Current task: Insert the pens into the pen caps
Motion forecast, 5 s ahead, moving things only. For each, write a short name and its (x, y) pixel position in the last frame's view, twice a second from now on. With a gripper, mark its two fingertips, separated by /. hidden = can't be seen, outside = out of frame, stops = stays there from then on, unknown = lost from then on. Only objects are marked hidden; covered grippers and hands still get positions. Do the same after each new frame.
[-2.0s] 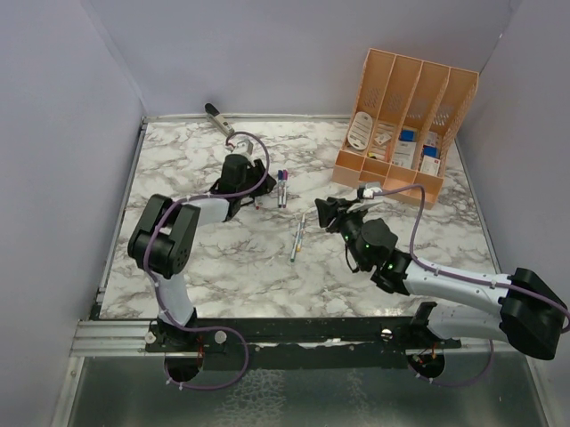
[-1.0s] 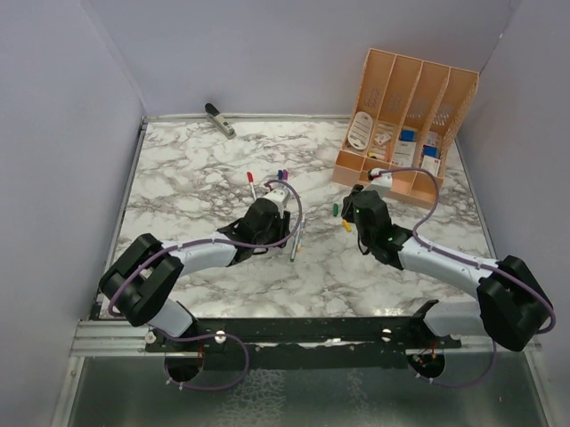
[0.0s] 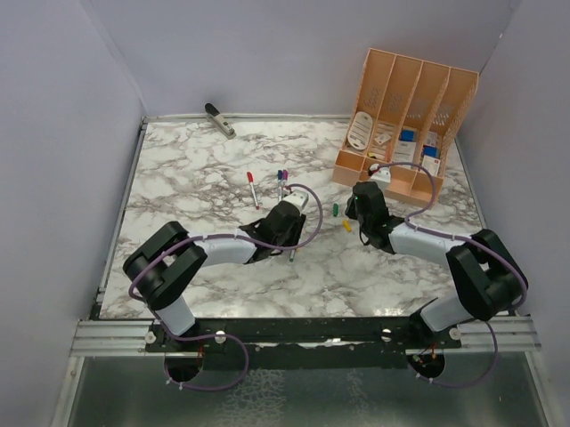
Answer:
white pen with green tip: (296, 242) hidden hidden hidden hidden hidden (292, 229) (299, 225) (305, 229) (312, 225) (313, 224)
white pen with yellow tip: (301, 232) (315, 230) (330, 227) (339, 225) stops
green pen cap: (335, 210) hidden hidden hidden hidden hidden (337, 185) (333, 188) (337, 187) (324, 193) (329, 191)
robot's left gripper: (289, 230)/(299, 235) (288, 233)/(298, 237) (292, 236)/(297, 238) (298, 236)/(298, 236) (298, 235)/(299, 236) (298, 237)/(298, 237) (297, 225)/(297, 226) (304, 222)/(305, 223) (311, 222)/(311, 223) (315, 218)/(316, 219) (316, 218)/(316, 218)
robot's right gripper: (349, 200)/(353, 201) (344, 195)/(348, 196) (338, 198)/(342, 199) (334, 205)/(339, 206) (334, 204)/(336, 204) (336, 204)/(337, 205) (339, 188)/(341, 188) (330, 187)/(332, 187) (337, 184)/(338, 183) (325, 191)/(326, 191) (329, 189)/(330, 188)

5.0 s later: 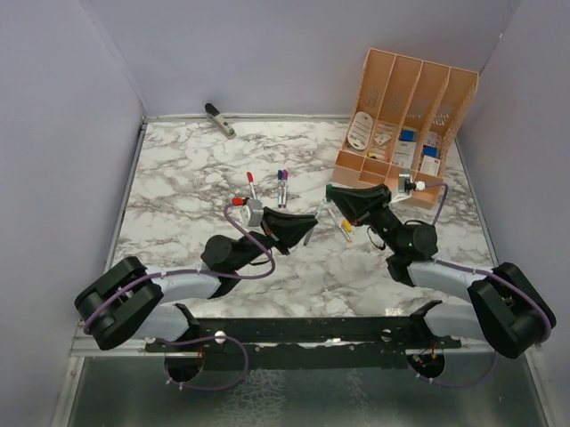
white pen with green tip: (313, 224) (316, 224) (318, 224) (321, 224) (321, 224) (321, 223) (325, 221) (329, 219) (331, 218) (331, 221) (332, 224)
robot's left gripper: (316, 218)/(316, 218) (321, 220)/(321, 220) (322, 219)/(322, 220) (323, 218)/(323, 219) (323, 218)/(323, 218) (323, 217)/(323, 218) (324, 214)/(325, 214) (330, 209)/(331, 209) (331, 208)/(331, 208) (319, 186)/(319, 186) (307, 209)/(314, 219)
robot's right gripper: (329, 189)/(330, 188) (333, 184)/(333, 183) (333, 184)/(333, 183) (333, 186)/(333, 185) (333, 186)/(333, 185) (333, 186)/(333, 185) (332, 189)/(332, 188) (331, 190)/(332, 189) (331, 191)/(331, 190) (322, 206)/(322, 205) (329, 199)/(329, 198)

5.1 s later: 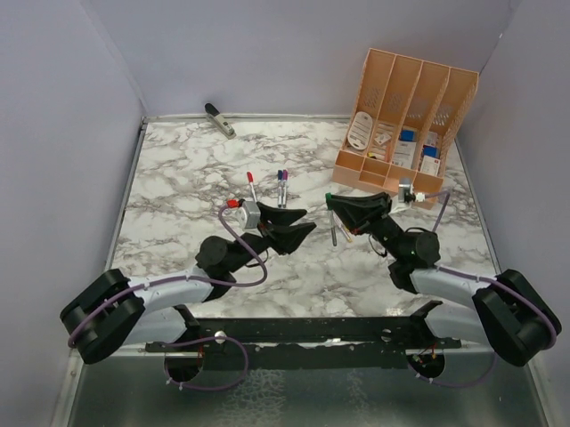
white pen with green tip: (332, 224) (329, 225) (328, 222) (304, 213) (264, 198) (256, 187) (267, 185) (272, 193) (273, 193) hidden hidden
green pen cap: (329, 200) (323, 201) (323, 201) (301, 193) (260, 177) (252, 166) (266, 166) (275, 178) (275, 178) hidden hidden
robot's left gripper: (307, 211)/(315, 222) (321, 211)/(332, 227) (333, 219)/(333, 220) (318, 213)/(319, 213) (256, 192)/(257, 192) (262, 189)/(262, 189) (268, 183)/(271, 183) (266, 188)/(272, 186) (265, 183)/(272, 182) (283, 210)/(291, 211) (282, 208)/(290, 210)
robot's right gripper: (329, 198)/(329, 197) (324, 199)/(324, 198) (322, 201)/(323, 200) (331, 203)/(341, 183) (333, 179)/(350, 170) (335, 185)/(354, 182) (332, 192)/(351, 189) (332, 193)/(351, 190) (344, 207)/(353, 207) (336, 213)/(348, 212) (332, 216)/(341, 213)

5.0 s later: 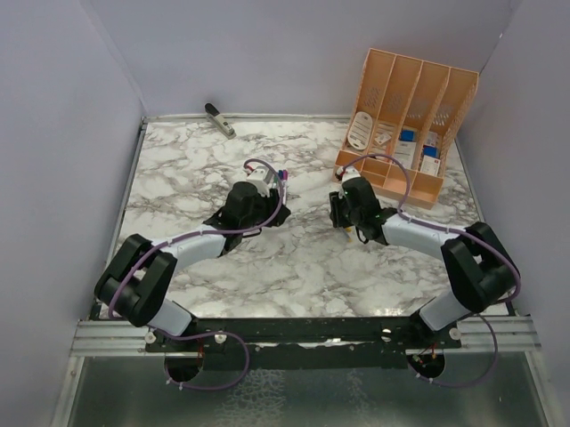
white pen with yellow tip: (339, 225) (339, 225) (337, 224) (326, 210) (321, 201) (322, 198) (320, 200) (317, 201) (309, 207) (298, 219) (295, 228)
robot's left gripper: (281, 209)/(290, 211) (282, 210)/(290, 211) (282, 210)/(290, 211) (288, 224)/(300, 229) (304, 215)/(314, 224) (317, 218)/(322, 225) (323, 215)/(325, 218) (325, 216)/(326, 217) (311, 223)/(313, 224) (293, 238)/(295, 239) (293, 241)/(295, 242)
robot's right gripper: (331, 216)/(341, 213) (332, 222)/(341, 220) (333, 223)/(334, 223) (321, 213)/(323, 212) (320, 201)/(321, 201) (322, 197)/(323, 196) (319, 202)/(320, 201) (318, 203)/(319, 202) (337, 188)/(341, 186) (342, 224)/(346, 224) (340, 222)/(347, 221)

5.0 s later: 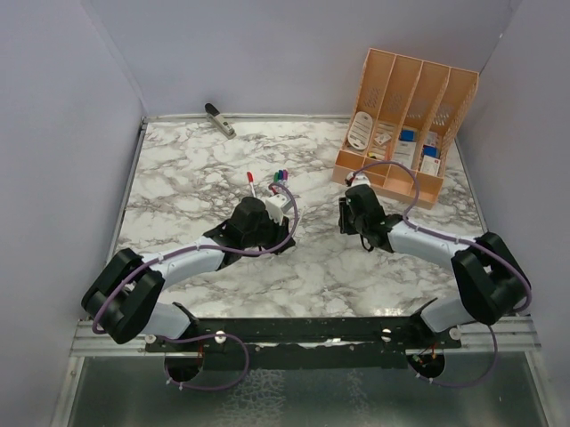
white pen with yellow tip: (295, 228) (297, 228) (299, 227) (300, 227) (316, 231) (323, 224) (325, 219) stops
robot's left gripper: (293, 241)/(295, 242) (294, 243)/(296, 244) (294, 243)/(296, 245) (295, 244)/(297, 246) (313, 246)/(315, 248) (322, 242)/(324, 244) (325, 239)/(327, 241) stops
robot's right gripper: (340, 222)/(347, 221) (342, 223)/(350, 222) (344, 222)/(347, 222) (341, 216)/(344, 216) (329, 184)/(332, 184) (330, 187)/(332, 186) (332, 190)/(333, 189) (332, 190)/(333, 189) (334, 189)/(335, 188) (334, 192)/(335, 191) (333, 194)/(335, 193)

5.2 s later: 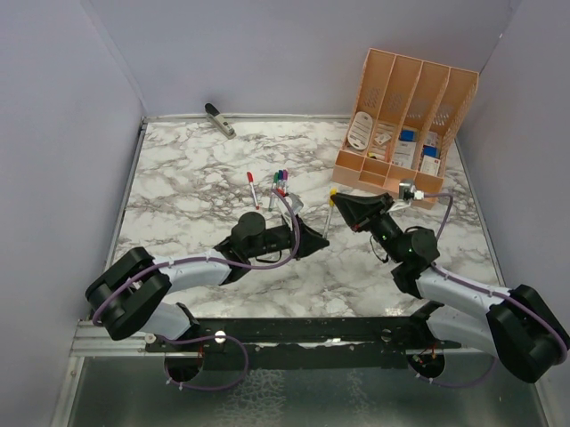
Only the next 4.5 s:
white pen with yellow tip: (328, 221) (328, 219) (327, 217) (324, 216) (320, 212) (288, 201) (250, 189) stops
yellow pen cap: (332, 197) (331, 198) (330, 198) (328, 199) (323, 194) (289, 185) (249, 175) stops
robot's left gripper: (328, 239)/(329, 242) (328, 236)/(330, 238) (328, 232)/(329, 234) (325, 231)/(327, 233) (321, 230)/(322, 232) (309, 211)/(311, 213) (251, 208)/(254, 208) (248, 208)/(250, 208) (250, 204)/(252, 203) (247, 205)/(256, 203)
robot's right gripper: (333, 195)/(334, 194) (331, 198)/(333, 197) (330, 199)/(331, 197) (327, 201)/(328, 199) (323, 199)/(324, 198) (326, 205)/(336, 198) (334, 200)/(346, 196) (333, 203)/(346, 198) (333, 205)/(345, 200) (332, 208)/(344, 204)

